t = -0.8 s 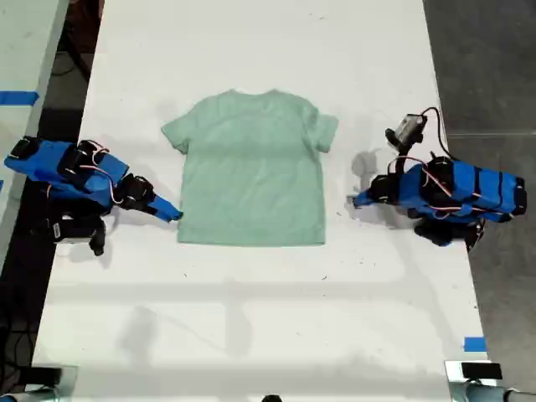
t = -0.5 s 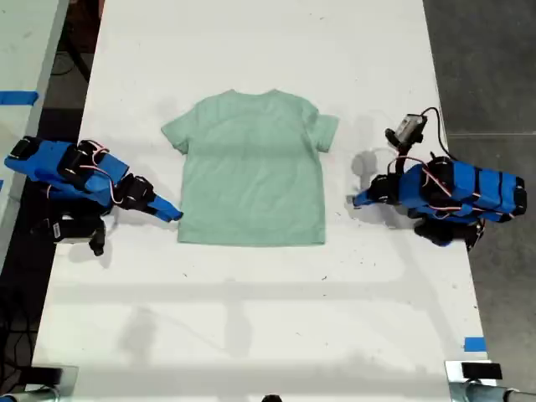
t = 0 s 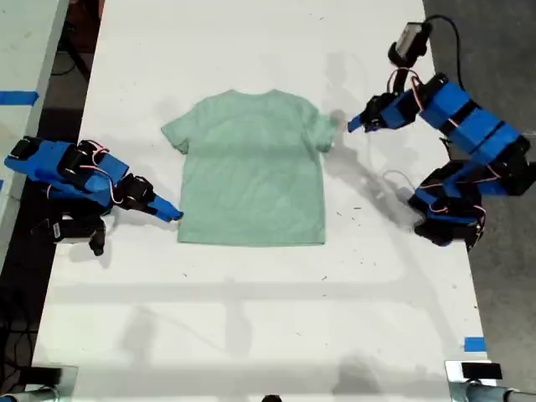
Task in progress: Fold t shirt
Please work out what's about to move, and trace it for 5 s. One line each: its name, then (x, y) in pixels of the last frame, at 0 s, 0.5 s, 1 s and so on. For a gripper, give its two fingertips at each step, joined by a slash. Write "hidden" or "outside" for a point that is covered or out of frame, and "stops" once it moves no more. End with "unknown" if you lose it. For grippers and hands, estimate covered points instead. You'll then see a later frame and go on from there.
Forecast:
robot's right gripper: (361, 122)/(371, 125) (341, 117)/(350, 120) (323, 110)/(325, 111) (271, 142)/(278, 141) (332, 168)/(332, 168) (350, 187)/(351, 187) stops

